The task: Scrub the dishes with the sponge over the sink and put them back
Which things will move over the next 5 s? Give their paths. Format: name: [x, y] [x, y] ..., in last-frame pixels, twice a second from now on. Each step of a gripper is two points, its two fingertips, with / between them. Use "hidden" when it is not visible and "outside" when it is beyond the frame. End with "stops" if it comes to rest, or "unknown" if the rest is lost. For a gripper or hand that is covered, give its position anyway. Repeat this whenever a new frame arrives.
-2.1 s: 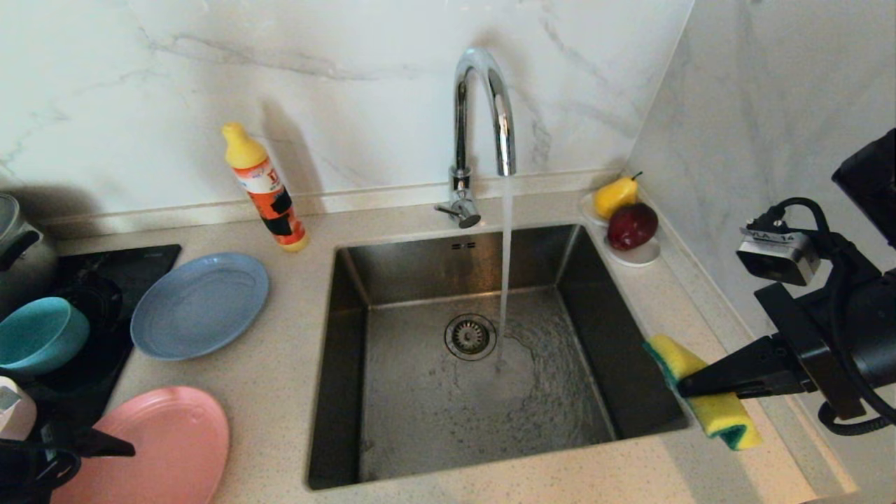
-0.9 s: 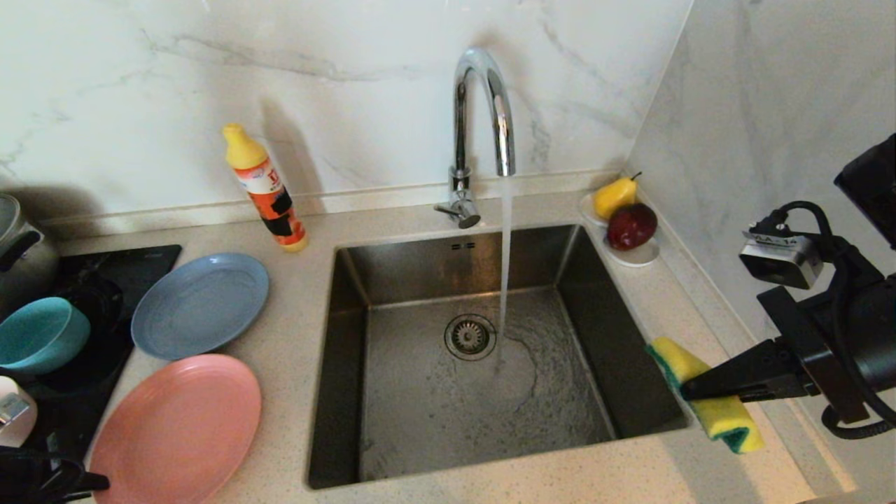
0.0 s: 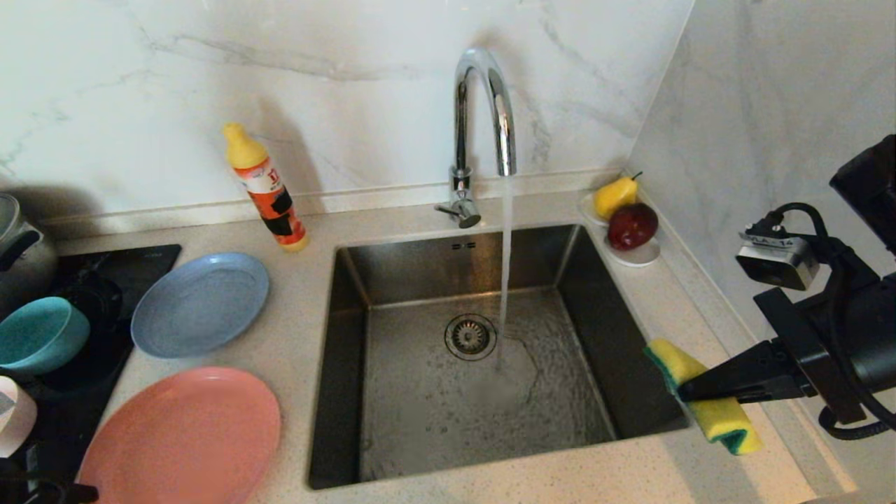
pink plate: [179, 451] [194, 456] [235, 403] [331, 359] [419, 337] [479, 341] [514, 347] [514, 342] [507, 332] [433, 319] [368, 304]
yellow and green sponge: [703, 396] [711, 396] [729, 382] [748, 368] [761, 361] [761, 355] [759, 351] [756, 354] [750, 357] [741, 371] [737, 384]
robot's left gripper: [89, 500]/[90, 500] outside [135, 419]/[136, 418] [243, 350]/[244, 350] [344, 339]/[345, 339] [406, 340]/[407, 340] [443, 346]/[444, 346] [452, 328]/[453, 328] [458, 322]/[458, 321] [376, 322]/[377, 322] [297, 297]/[297, 297]
robot's right gripper: [688, 393]/[689, 394] [697, 392]/[698, 393] [714, 378]/[715, 379] [726, 358]/[727, 359] [742, 357]/[743, 358] [739, 347]/[740, 348] [739, 345]/[740, 346] [736, 351]/[737, 352] [731, 353]/[732, 354] [721, 365]/[722, 366] [721, 380]/[722, 381]

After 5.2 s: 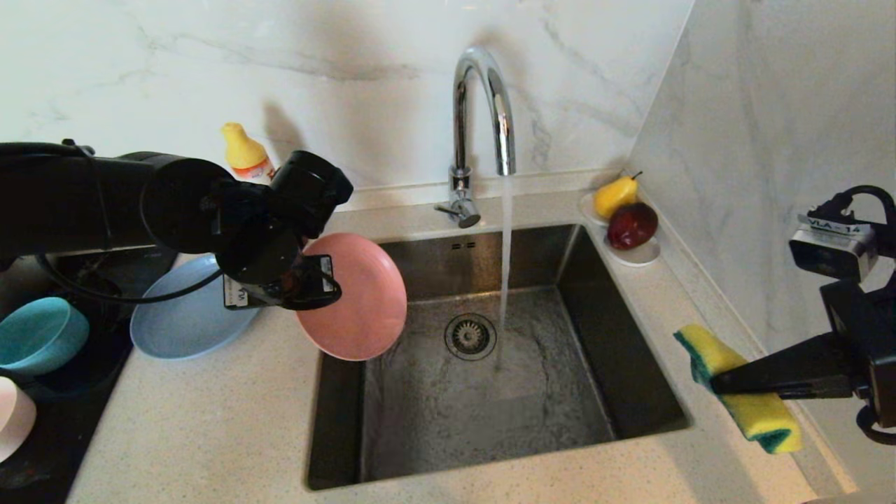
pink plate: [349, 297] [356, 331] [363, 365] [379, 378] [410, 380] [437, 391] [445, 397] [440, 408] [444, 403] [434, 444] [390, 470]
yellow and green sponge: [736, 388] [687, 430] [637, 473] [520, 503] [463, 503] [433, 503] [423, 500] [438, 471] [452, 438] [470, 405] [483, 405]
robot's left gripper: [289, 293]/[290, 293] [291, 300]/[292, 300] [280, 348]/[281, 349] [290, 359]/[291, 359] [322, 361]/[323, 361] [355, 365]/[356, 365] [361, 366]/[362, 366] [354, 379]/[355, 379] [353, 385]/[354, 386] [350, 393]/[351, 394] [348, 391]/[349, 392]
robot's right gripper: [720, 383]/[721, 384] [702, 399]/[703, 400] [627, 481]/[628, 481] outside outside outside outside [434, 466]/[436, 466] [447, 430]/[449, 430] [460, 405]/[462, 405] [464, 409]/[466, 410]

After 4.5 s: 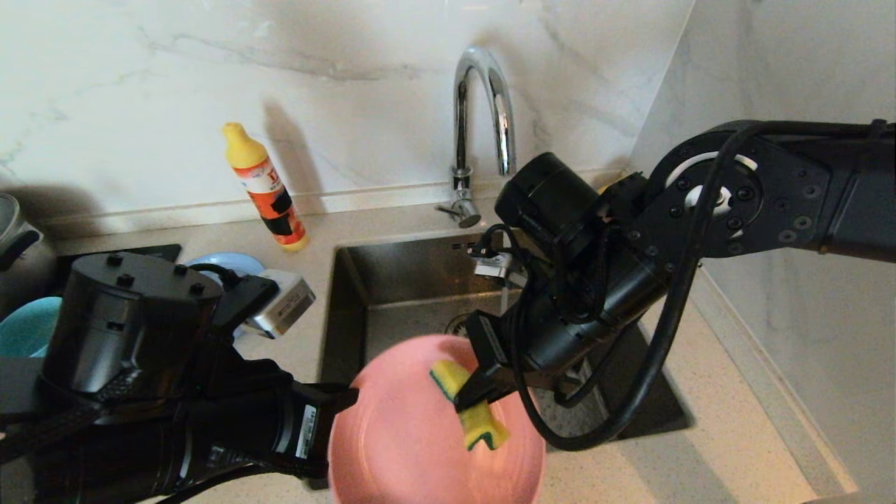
pink plate: [437, 442] [393, 468] [349, 494] [332, 503] [332, 503] [332, 503] [332, 503] [332, 503] [332, 503] [332, 503] [340, 492]
yellow and green sponge: [469, 405] [482, 405] [495, 405] [523, 402] [541, 398] stops
robot's left gripper: [350, 393]/[351, 394] [348, 392]/[349, 392] [334, 386]/[335, 387] [220, 418]/[221, 418] outside outside outside outside [224, 496]/[302, 487] [228, 503]/[308, 498] outside/[300, 503]
robot's right gripper: [460, 404]/[462, 405] [464, 409]/[466, 410] [474, 410]/[476, 410] [518, 402]/[519, 403] [533, 396]/[535, 396] stops

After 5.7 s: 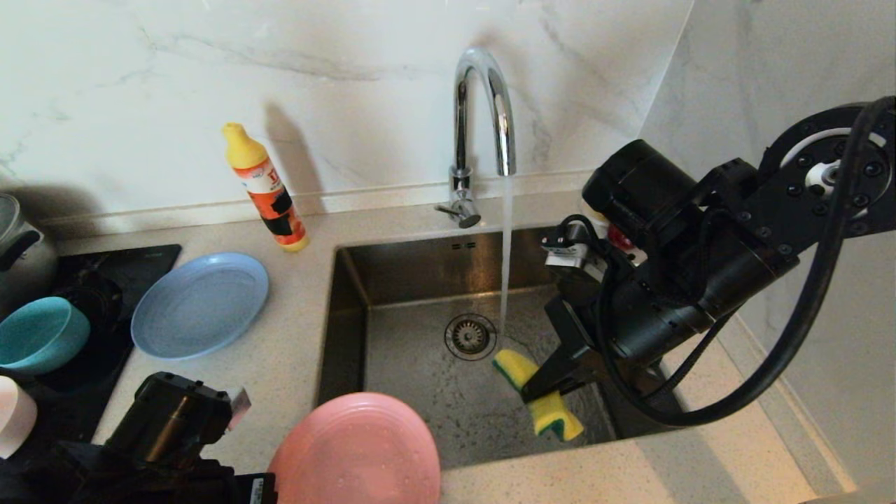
pink plate: [353, 473] [353, 438] [354, 402] [386, 396] [423, 394] [431, 399] [431, 411] [431, 414] [430, 414] [430, 409] [430, 404]
yellow and green sponge: [538, 393] [542, 390] [545, 387] [519, 414] [489, 445] [458, 465] [449, 457] [446, 433] [457, 406] [490, 395] [471, 435]
robot's left gripper: [266, 501]/[269, 501] [263, 468]/[264, 468] [263, 408]/[264, 408] [303, 384]/[304, 384] [339, 373]/[340, 373] [342, 374]/[343, 374] [344, 383]/[344, 384] [343, 388]/[344, 388] [342, 389]/[343, 389] [340, 384]/[341, 384] [342, 378]/[342, 378]
robot's right gripper: [530, 394]/[532, 395] [529, 396]/[530, 396] [534, 389]/[535, 389] [555, 374]/[556, 375] [481, 441]/[483, 441] [446, 466]/[448, 466] [443, 456]/[444, 456] [441, 429]/[443, 429] [453, 403]/[455, 404] [488, 393]/[489, 393] [467, 431]/[469, 431]

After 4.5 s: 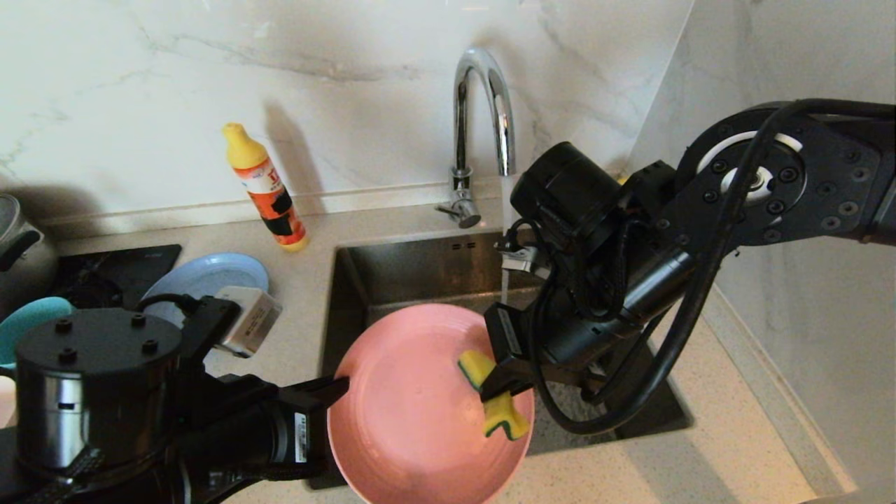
pink plate: [430, 409] [430, 404] [434, 413] [436, 424] [431, 431] [429, 430] [428, 426] [429, 425] [430, 429] [438, 413] [453, 384]
yellow and green sponge: [493, 395] [469, 438] [440, 452] [417, 456] [443, 414] [470, 396] [473, 423] [457, 448] [427, 459] [479, 435] [587, 387]
robot's left gripper: [341, 383]/[342, 383] [342, 377]/[343, 378] [348, 373]/[349, 373] [348, 394]/[349, 394] [341, 399]/[342, 400] [338, 400]/[339, 400] [336, 395]/[337, 396] [338, 392]/[339, 392] [340, 396]/[341, 397] [338, 401]/[339, 401] [339, 394]/[340, 394]
robot's right gripper: [488, 393]/[490, 394] [464, 435]/[466, 435] [423, 469]/[424, 468] [413, 450]/[415, 450] [441, 409]/[443, 410] [462, 387]/[464, 388] [483, 409]/[484, 410] [444, 460]/[446, 460] [409, 464]/[411, 464] [428, 426]/[430, 426] [477, 391]/[479, 392]

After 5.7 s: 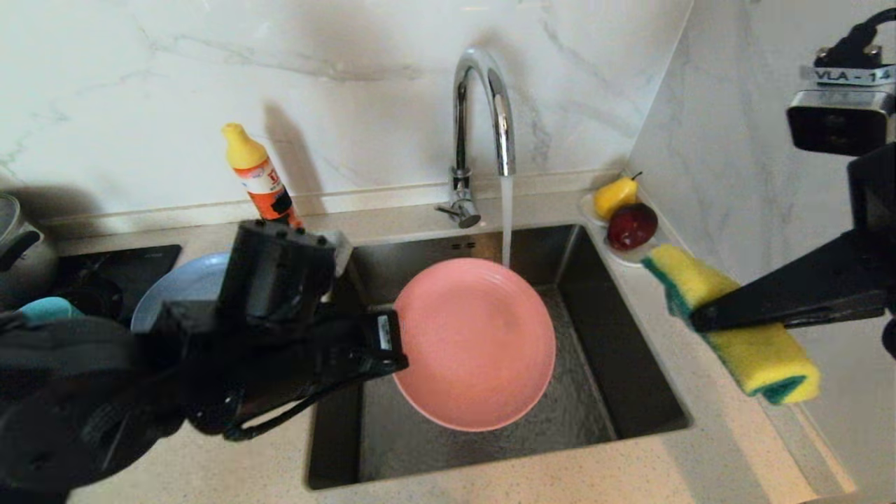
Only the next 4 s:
pink plate: [472, 344] [506, 308] [503, 308] [448, 309] [376, 288] [309, 289] [241, 373] [190, 444] [185, 441]
yellow and green sponge: [731, 323] [818, 347] [829, 359] [813, 387] [792, 402] [779, 415] [783, 423] [774, 420] [747, 411]
robot's left gripper: [390, 329]/[391, 329] [441, 298]/[442, 298] [455, 303]/[456, 302] [381, 297]/[382, 297] [284, 274]/[285, 274] [243, 261]/[244, 261] [128, 389]/[129, 389] [91, 455]/[92, 455] [88, 457]/[89, 457]
robot's right gripper: [703, 320]/[704, 321] [791, 342]/[792, 343] [808, 352]/[809, 353] [783, 382]/[784, 383] [757, 404]/[758, 404] [760, 407]/[761, 408] [763, 418]/[764, 419] [751, 410]/[752, 410] [730, 405]/[731, 406]

